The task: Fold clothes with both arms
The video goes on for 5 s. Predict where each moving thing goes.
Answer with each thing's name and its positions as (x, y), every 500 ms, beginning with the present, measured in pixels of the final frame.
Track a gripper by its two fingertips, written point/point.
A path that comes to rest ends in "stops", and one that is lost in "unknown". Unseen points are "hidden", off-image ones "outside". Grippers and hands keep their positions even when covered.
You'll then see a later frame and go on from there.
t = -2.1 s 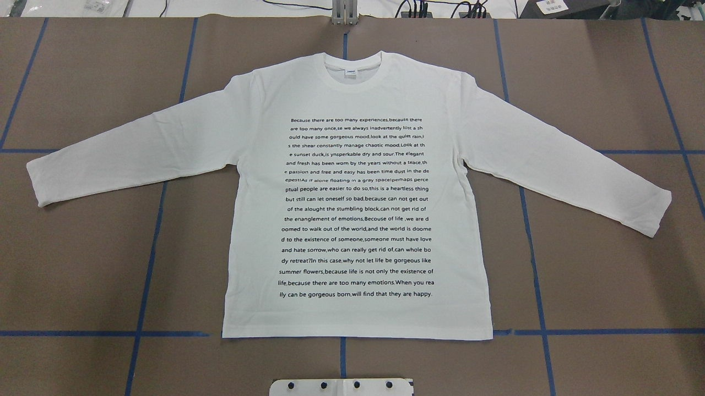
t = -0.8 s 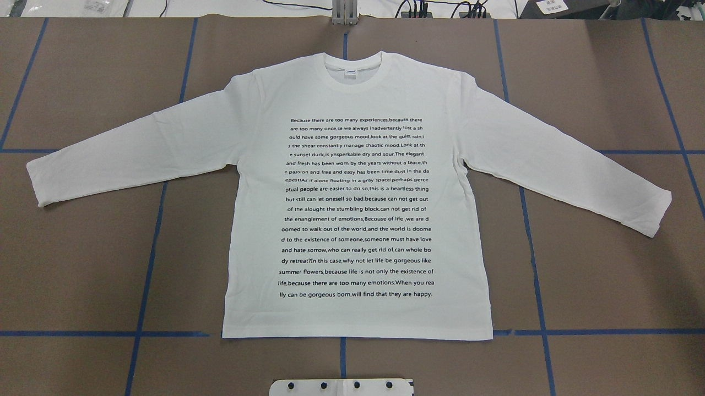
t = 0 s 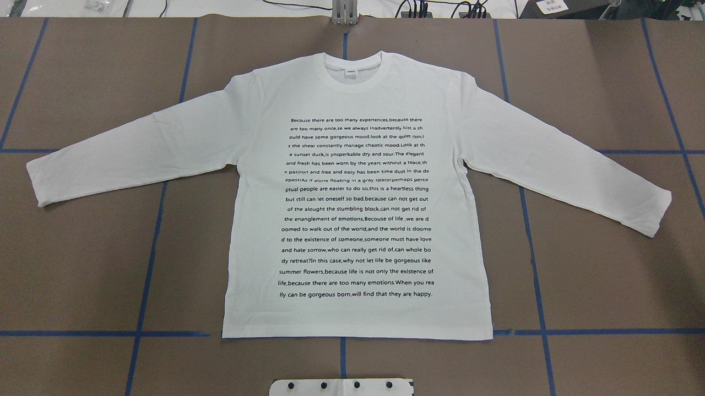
robot's right gripper: outside (691, 166)/outside (659, 180)/(691, 178) (661, 190)/(687, 188) (660, 195)/(684, 194) (657, 196)/(678, 195) (658, 196)/(674, 195) (664, 194)/(665, 194) (671, 176)/(672, 176) (667, 130)/(667, 130) (596, 77)/(597, 77)

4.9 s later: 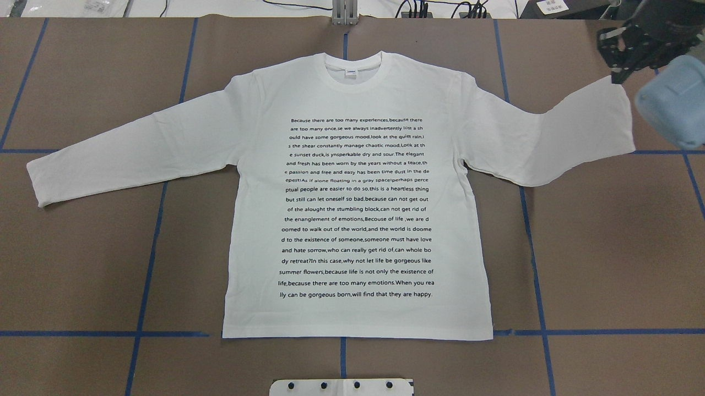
white long-sleeve printed shirt: (351, 187) (342, 189) (334, 194) stops
robot's left gripper: outside outside outside outside outside outside outside outside outside/(13, 185) outside/(30, 209) (16, 199)/(51, 210)
robot's right gripper: (615, 80)/(616, 80) (456, 50)/(457, 50) (316, 65)/(316, 65) (285, 110)/(285, 110) (273, 109)/(275, 109) (252, 84)/(278, 88) (273, 55)/(320, 60) (385, 52)/(431, 47) (501, 79)/(544, 68) (533, 96)/(575, 84) (534, 96)/(577, 83)

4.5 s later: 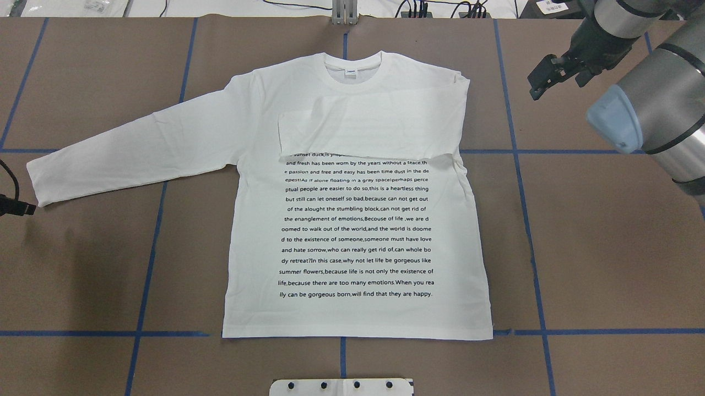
white long-sleeve printed shirt: (333, 196) (333, 196) (333, 196) (333, 196) (333, 196) (334, 196) (335, 196) (337, 196) (342, 195) (348, 195) (353, 197)
robot's left gripper: outside/(31, 210) (17, 199)/(51, 210) (24, 196)/(57, 207) (38, 197)/(56, 204) (37, 197)/(56, 204) (43, 200)/(51, 203) (53, 196)/(53, 196) (73, 159)/(74, 159) (117, 98)/(118, 98) (193, 56)/(193, 56) (288, 45)/(288, 45)

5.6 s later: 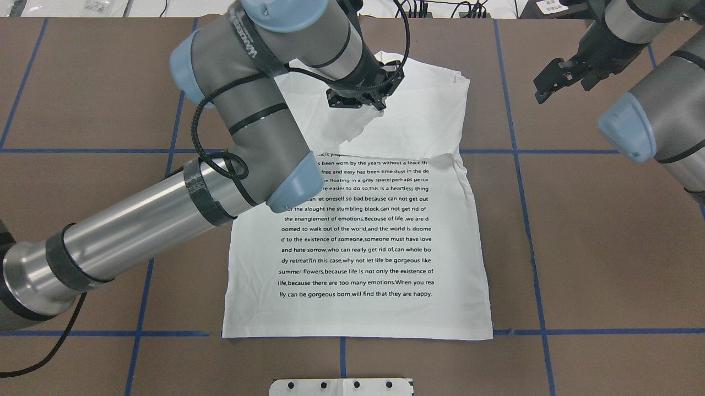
robot's left gripper: (381, 104)/(381, 104) (410, 151)/(412, 151) (373, 166)/(412, 160) (252, 128)/(294, 132) (162, 96)/(200, 110) (147, 96)/(183, 111) stops
robot's right gripper: (539, 99)/(581, 87) (539, 100)/(582, 88) (522, 101)/(565, 91) (448, 112)/(492, 105) (353, 122)/(396, 116) (327, 148)/(363, 137) (334, 164)/(362, 149) (338, 168)/(364, 155) (341, 170)/(364, 158) (349, 165)/(355, 163) (362, 152)/(362, 151)

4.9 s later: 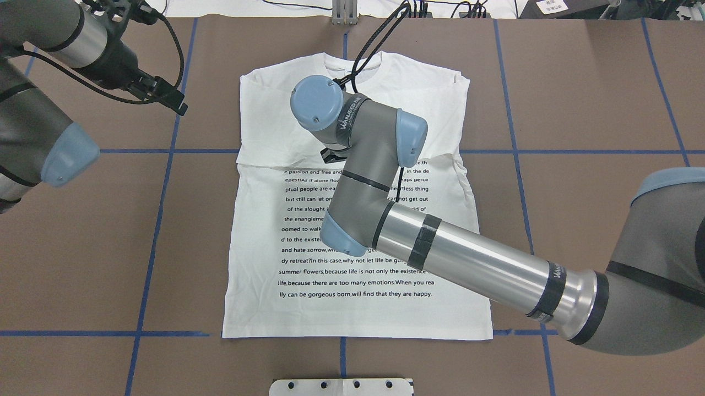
robot's left gripper: (147, 96)/(184, 111) (149, 97)/(186, 110) (149, 96)/(187, 109) (151, 96)/(188, 109) (165, 111)/(206, 117) (194, 185)/(238, 184) (207, 266)/(249, 260) (207, 314)/(247, 306) (221, 319)/(248, 310) (221, 322)/(247, 313) (225, 324)/(246, 317)
robot's right gripper: (358, 155)/(358, 154) (403, 132)/(403, 132) (431, 122)/(431, 122) (433, 122)/(438, 119) (409, 132)/(443, 119) (445, 185)/(486, 179) (464, 248)/(505, 249) (460, 276)/(501, 278) stops

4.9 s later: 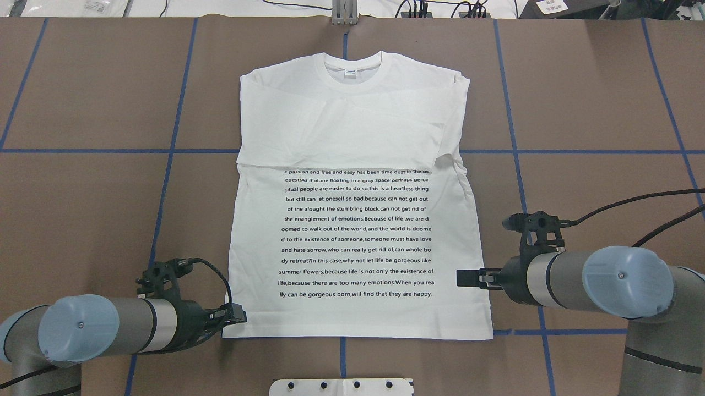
robot's left gripper: (224, 324)/(246, 316) (237, 322)/(238, 321) (243, 325)/(244, 325) stops
robot's right gripper: (458, 277)/(499, 279) (459, 278)/(500, 279) (467, 284)/(508, 292) (461, 300)/(498, 320) (470, 307)/(501, 328) (472, 314)/(501, 335) (472, 320)/(501, 341) (472, 324)/(502, 344) (471, 326)/(499, 346) (476, 330)/(488, 338) (485, 332)/(486, 333)

